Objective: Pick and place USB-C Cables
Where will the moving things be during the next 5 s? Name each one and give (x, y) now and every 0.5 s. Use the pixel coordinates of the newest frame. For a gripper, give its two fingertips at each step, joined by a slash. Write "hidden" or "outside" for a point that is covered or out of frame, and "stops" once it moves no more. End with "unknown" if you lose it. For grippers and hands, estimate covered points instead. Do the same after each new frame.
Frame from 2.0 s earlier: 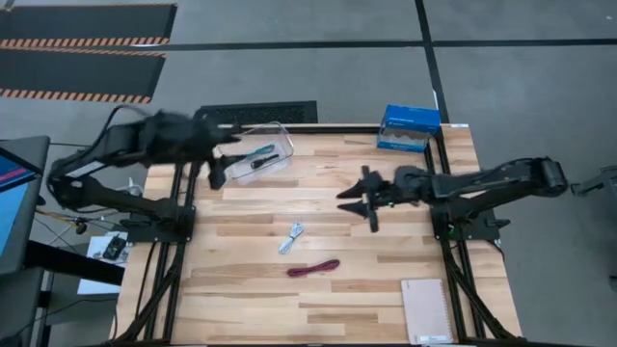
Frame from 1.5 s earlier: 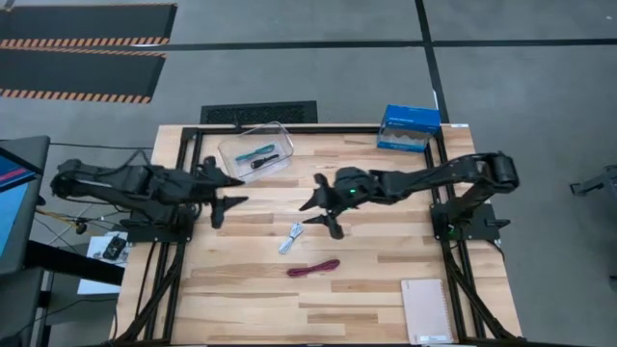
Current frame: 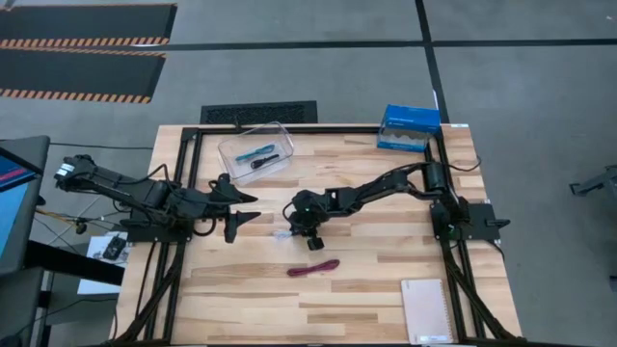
white coiled cable: (289, 233) (284, 223) (303, 187) (344, 169) (355, 166) (354, 167) (345, 171) (327, 176) (315, 178) stops
robot's left gripper: (258, 200)/(261, 213) (257, 197)/(261, 210) (257, 195)/(261, 207) (259, 185)/(263, 198) (268, 177)/(273, 191) (305, 166)/(307, 180) (326, 168)/(326, 180) (327, 170)/(326, 183) (327, 174)/(326, 182) (326, 177)/(326, 178) (324, 174)/(324, 174)
robot's right gripper: (297, 234)/(296, 230) (291, 230)/(290, 229) (306, 189)/(306, 187) (348, 177)/(348, 175) (355, 175)/(356, 172) (354, 176)/(354, 174) (351, 177)/(351, 175) (323, 186)/(323, 184) (317, 188)/(317, 185) (317, 187)/(317, 183) (317, 189)/(318, 179)

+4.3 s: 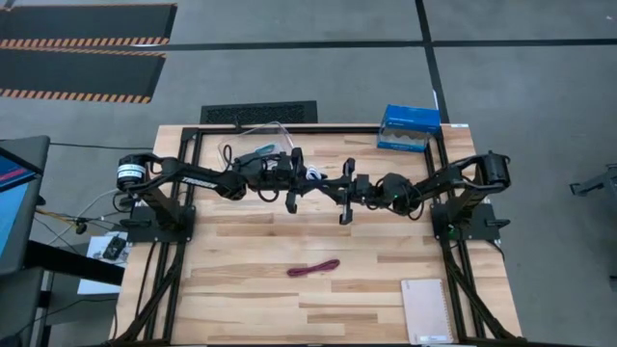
white coiled cable: (315, 177) (314, 176) (298, 165) (273, 149) (256, 142) (250, 149) (248, 151) (248, 155) stops
robot's left gripper: (326, 177)/(326, 180) (326, 176)/(326, 176) (316, 168)/(316, 168) (280, 148)/(280, 148) (264, 135)/(264, 135) (264, 142)/(264, 142) (259, 142)/(259, 142) (259, 149)/(259, 149) (259, 153)/(259, 153) stops
robot's right gripper: (317, 187)/(317, 185) (317, 187)/(317, 181) (317, 192)/(318, 177) (318, 201)/(319, 185) (329, 213)/(329, 197) stops

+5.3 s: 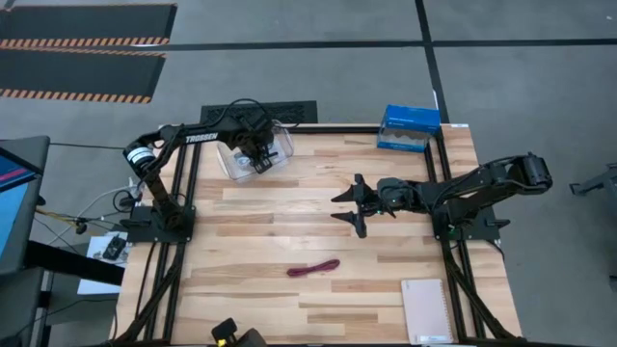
robot's left gripper: (258, 154)/(259, 156) (258, 155)/(259, 156) (258, 153)/(260, 158) (258, 149)/(261, 154) (255, 149)/(258, 154) (261, 138)/(264, 144) (273, 136)/(276, 143) (274, 200)/(276, 209) (265, 223)/(266, 229) (267, 223)/(269, 230) (270, 223)/(272, 229)
robot's right gripper: (331, 216)/(331, 201) (331, 216)/(331, 201) (331, 216)/(331, 201) (331, 216)/(331, 201) (331, 217)/(331, 202) (333, 218)/(333, 204) (339, 236)/(338, 221) (341, 248)/(340, 232) (334, 255)/(334, 239) (326, 275)/(324, 260) (329, 269)/(328, 260)

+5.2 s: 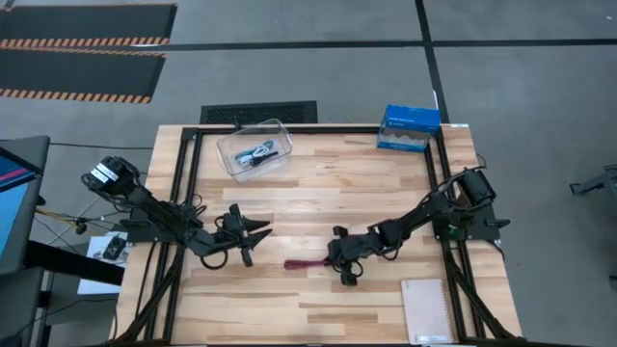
maroon coiled cable: (311, 263) (326, 227) (336, 221) (335, 220) (335, 220) (334, 220) (337, 197) (347, 174) (370, 166) (357, 168) (331, 177)
robot's left gripper: (270, 223)/(272, 229) (270, 223)/(272, 229) (270, 222)/(272, 228) (270, 222)/(272, 228) (270, 221)/(272, 227) (270, 221)/(272, 227) (271, 221)/(273, 227) (275, 208)/(276, 214) (270, 192)/(271, 198) (286, 175)/(288, 181) (304, 169)/(305, 175)
robot's right gripper: (328, 264)/(327, 262) (339, 231)/(340, 231) (353, 227)/(353, 224) (342, 224)/(345, 213) (332, 225)/(335, 213) (336, 220)/(336, 219) (335, 208)/(335, 208) (346, 174)/(347, 174) (373, 168)/(373, 167) (358, 168)/(358, 167) (330, 179)/(330, 177)

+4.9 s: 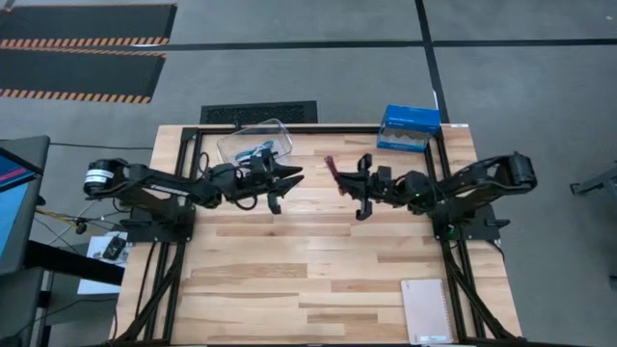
maroon coiled cable: (335, 175) (313, 184) (318, 186) (318, 188) (312, 189) (311, 188) (302, 181) (279, 162) (261, 141) (258, 138) (256, 151)
robot's left gripper: (302, 169)/(303, 175) (308, 173)/(308, 180) (313, 182)/(312, 189) (313, 178)/(312, 190) (318, 183)/(316, 195) (317, 183)/(317, 184) (309, 177)/(309, 177) (289, 159)/(289, 159) (265, 124)/(265, 124) (265, 131)/(265, 131) (264, 146)/(264, 146)
robot's right gripper: (336, 176)/(336, 175) (313, 185)/(313, 184) (316, 187)/(316, 186) (317, 191)/(317, 189) (311, 193)/(311, 191) (311, 193)/(311, 190) (326, 187)/(326, 180) (365, 189)/(365, 182) (370, 200)/(370, 194) (361, 209)/(362, 203) (357, 214)/(358, 208)

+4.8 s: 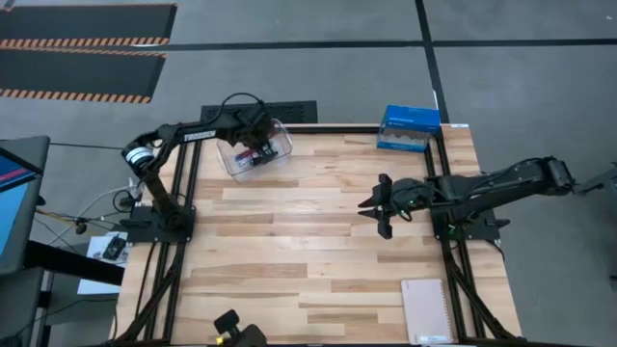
robot's left gripper: (263, 142)/(263, 142) (262, 148)/(262, 148) (262, 148)/(263, 150) (260, 142)/(264, 148) (265, 121)/(269, 128) (249, 110)/(255, 120) (239, 153)/(243, 161) (237, 171)/(240, 178) (238, 177)/(241, 184) stops
robot's right gripper: (359, 213)/(359, 207) (356, 214)/(357, 208) (357, 214)/(357, 208) (356, 214)/(357, 208) (366, 200)/(366, 193) (397, 189)/(396, 181) (404, 195)/(403, 188) (393, 203)/(392, 196) (386, 209)/(385, 203) stops

